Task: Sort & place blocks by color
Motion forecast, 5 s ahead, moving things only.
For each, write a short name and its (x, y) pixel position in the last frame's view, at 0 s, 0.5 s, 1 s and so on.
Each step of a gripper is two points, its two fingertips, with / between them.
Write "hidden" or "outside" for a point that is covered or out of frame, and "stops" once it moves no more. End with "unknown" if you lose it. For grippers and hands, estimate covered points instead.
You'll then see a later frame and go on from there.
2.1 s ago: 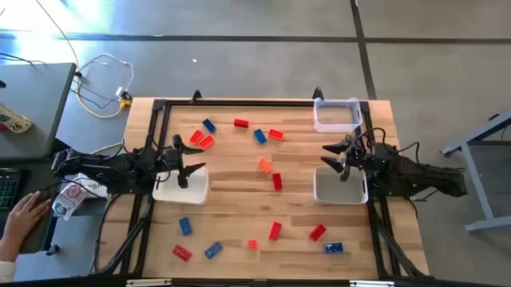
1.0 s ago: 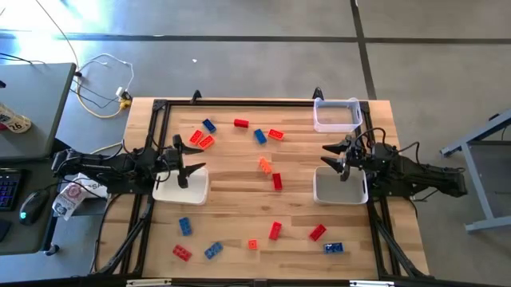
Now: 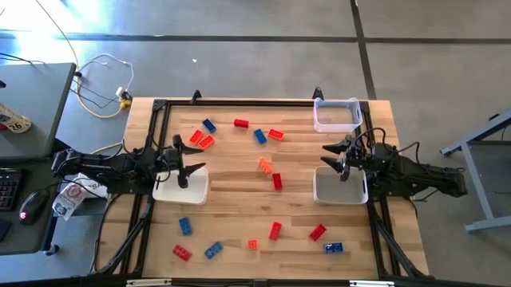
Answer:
robot's right gripper: (321, 157)/(322, 148) (321, 157)/(322, 148) (321, 157)/(322, 148) (321, 157)/(322, 147) (325, 154)/(325, 143) (325, 158)/(324, 146) (319, 175)/(316, 163) (319, 204)/(314, 190) (323, 229)/(317, 215) (323, 237)/(317, 224) (320, 240)/(313, 228)

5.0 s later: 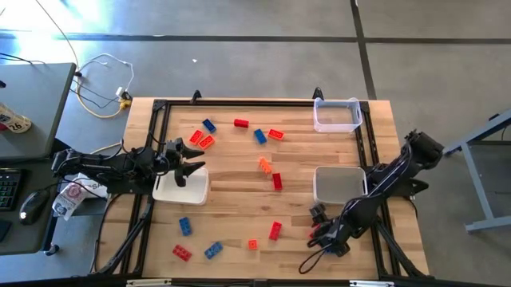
red toy brick: (318, 232) (318, 232) hidden (307, 218) (313, 187) hidden hidden hidden hidden hidden hidden
robot's left gripper: (205, 154)/(206, 163) (205, 154)/(206, 163) (205, 154)/(206, 163) (205, 155)/(206, 165) (205, 154)/(206, 164) (204, 151)/(206, 161) (203, 143)/(207, 153) (204, 134)/(210, 142) stops
robot's right gripper: (320, 240)/(313, 228) (320, 239)/(314, 228) (316, 235)/(314, 229) (306, 220)/(306, 214) (314, 190)/(316, 183) (330, 179)/(333, 172) (336, 184)/(340, 179) (334, 189)/(338, 185) (329, 189)/(333, 183) (328, 192)/(336, 184) (323, 190)/(330, 181)

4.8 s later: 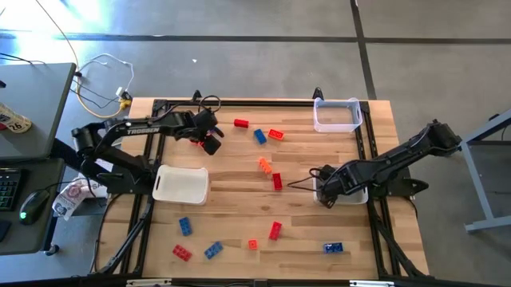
bright red toy brick: (206, 143) (206, 143) (206, 143) (206, 143) hidden (211, 140) (208, 145) (199, 163) (192, 183) hidden hidden
robot's left gripper: (202, 134)/(210, 141) (202, 136)/(209, 143) (204, 137)/(210, 144) (203, 138)/(210, 145) (207, 141)/(210, 145) (212, 140)/(215, 144) (209, 145)/(212, 150) (195, 164)/(198, 169) (188, 182)/(190, 187) (186, 184)/(190, 192) (187, 184)/(192, 193)
robot's right gripper: (326, 192)/(333, 184) (319, 187)/(326, 177) (319, 187)/(326, 177) (319, 187)/(326, 177) (319, 187)/(326, 178) (321, 189)/(328, 179) (315, 183)/(323, 174) (303, 189)/(307, 178) (308, 204)/(308, 193) (317, 226)/(315, 213) (324, 241)/(321, 228)

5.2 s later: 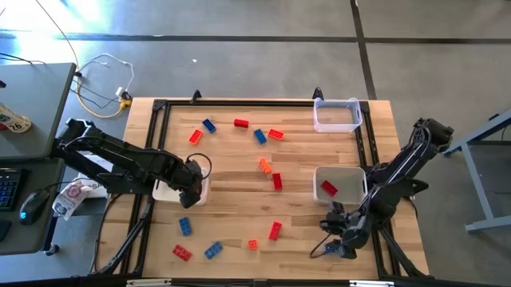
blue toy brick: (333, 248) (333, 248) hidden hidden (320, 224) (308, 189) (308, 148) (316, 119) hidden hidden hidden
robot's left gripper: (187, 184)/(192, 193) (186, 185)/(192, 193) (185, 187)/(191, 195) (185, 187)/(191, 195) (186, 186)/(191, 195) (198, 183)/(201, 193) (212, 170)/(216, 180) (214, 154)/(220, 163) (211, 139)/(218, 146) (205, 125)/(213, 133) (201, 125)/(209, 132)
robot's right gripper: (326, 245)/(323, 231) (332, 252)/(330, 239) (334, 252)/(333, 239) (334, 248)/(334, 242) (318, 234)/(319, 228) (302, 192)/(303, 187) (302, 151)/(305, 146) (313, 122)/(318, 118) (326, 110)/(332, 107) (333, 111)/(338, 109) (336, 114)/(341, 113)

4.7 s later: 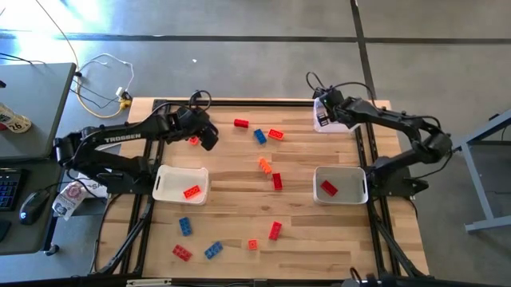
robot's left gripper: (202, 123)/(210, 130) (199, 126)/(207, 132) (198, 130)/(207, 135) (198, 134)/(206, 139) (190, 132)/(198, 137) (190, 132)/(199, 136) (191, 133)/(199, 138) (191, 134)/(198, 138) (192, 136)/(196, 138) (195, 131)/(198, 134) (200, 130)/(203, 134)
robot's right gripper: (335, 112)/(340, 110) (335, 114)/(340, 113) (334, 114)/(339, 113) (331, 115)/(341, 112) (329, 115)/(339, 112) (329, 115)/(339, 112) (329, 115)/(339, 112) (329, 115)/(339, 112) (331, 109)/(341, 106) (326, 107)/(336, 104) (304, 110)/(313, 104)

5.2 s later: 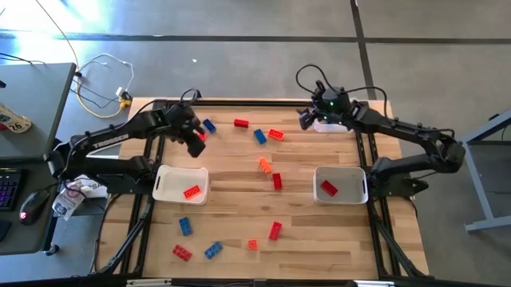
bright red toy brick: (199, 138) (193, 157) (189, 173) (185, 180) (182, 182) (180, 184) hidden hidden (179, 185) stops
robot's left gripper: (198, 139)/(201, 142) (192, 158)/(194, 162) (188, 172)/(190, 177) (186, 179)/(187, 184) (179, 182)/(181, 187) (178, 185)/(181, 191) (178, 182)/(182, 189) (185, 179)/(187, 187) (187, 173)/(190, 181) stops
robot's right gripper: (296, 110)/(304, 104) (287, 118)/(294, 111) (283, 124)/(290, 117) (279, 121)/(284, 111) (274, 127)/(278, 117) (272, 133)/(277, 125) (273, 134)/(278, 125) (268, 148)/(271, 138) (252, 135)/(257, 125) (253, 135)/(261, 127) (256, 137)/(263, 130)

